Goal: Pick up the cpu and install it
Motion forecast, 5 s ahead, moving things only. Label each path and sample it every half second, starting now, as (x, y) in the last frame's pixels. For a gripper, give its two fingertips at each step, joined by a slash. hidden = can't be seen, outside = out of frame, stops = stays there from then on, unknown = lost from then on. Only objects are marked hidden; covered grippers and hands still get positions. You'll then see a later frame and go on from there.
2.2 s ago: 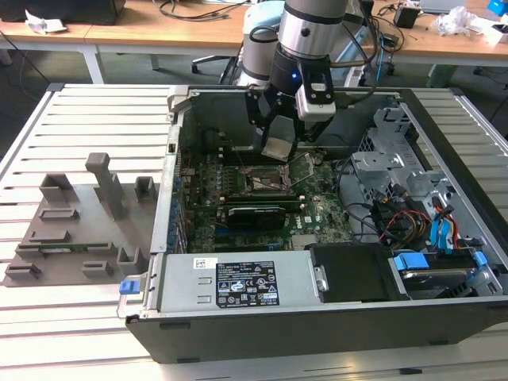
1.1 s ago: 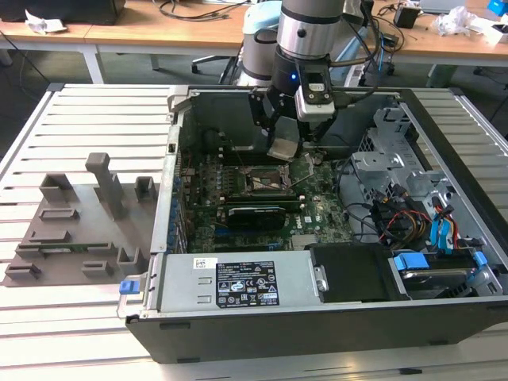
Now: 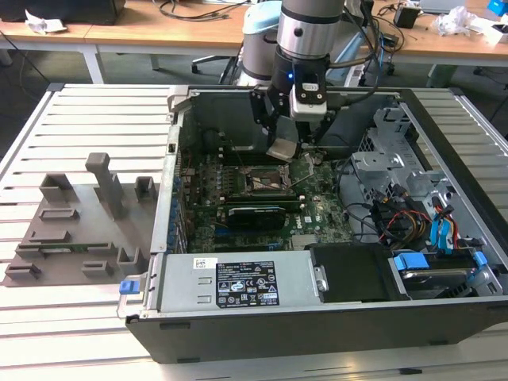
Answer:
gripper: (292, 166)/(270, 157) (291, 167)/(270, 157) (291, 168)/(270, 157) (290, 169)/(270, 156) (288, 170)/(270, 156) (286, 169)/(271, 154) (285, 170)/(272, 153) (283, 170)/(272, 153) stops

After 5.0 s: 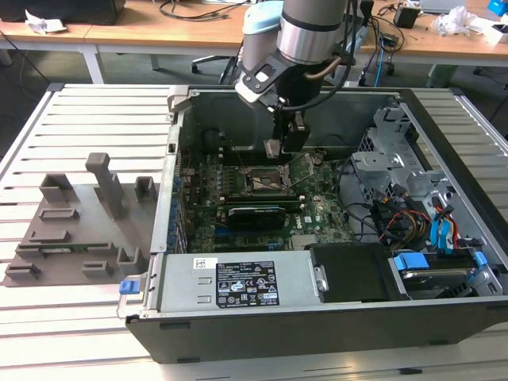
square silver CPU: (278, 148) (277, 150) (275, 153) (272, 158) (271, 162) (270, 166) (268, 170) (267, 174) (266, 176) stops
gripper: (280, 170)/(275, 152) (279, 170)/(276, 152) (276, 175)/(272, 157) (273, 179)/(270, 161) (272, 183)/(269, 165) (271, 187)/(268, 169) (269, 190)/(267, 172) (267, 193)/(265, 175) stops

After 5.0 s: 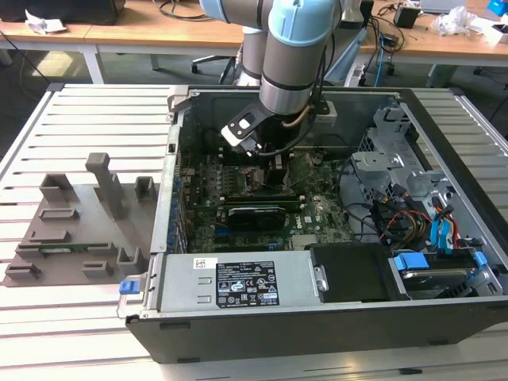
gripper: (265, 196)/(263, 178) (265, 196)/(263, 178) (266, 197)/(263, 176) (266, 196)/(263, 174) (266, 189)/(264, 176) (266, 181)/(265, 177) (266, 174)/(266, 174) (266, 174)/(266, 174) (266, 174)/(266, 174) (267, 174)/(267, 174) (281, 172)/(281, 172)

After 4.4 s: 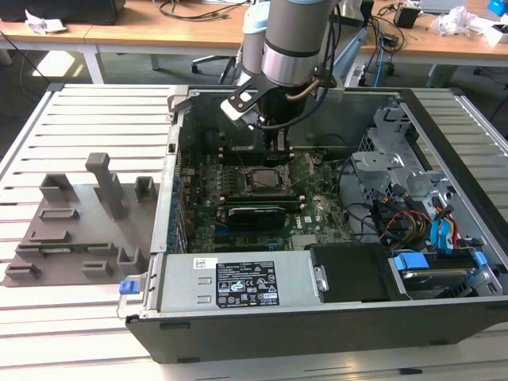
metal CPU socket cover: (299, 170) (299, 170) (299, 170) (299, 170) (299, 170) (299, 170) (299, 170) (293, 171) (286, 173) (278, 175) (270, 177)
gripper: (266, 174)/(266, 174) (279, 173)/(279, 172) (286, 168)/(286, 168) (296, 161)/(296, 161) (310, 159)/(310, 159) (320, 157)/(320, 157) (322, 161)/(322, 160) (316, 169)/(316, 169) (308, 170)/(307, 169) (298, 170)/(298, 170) (289, 170)/(289, 170)

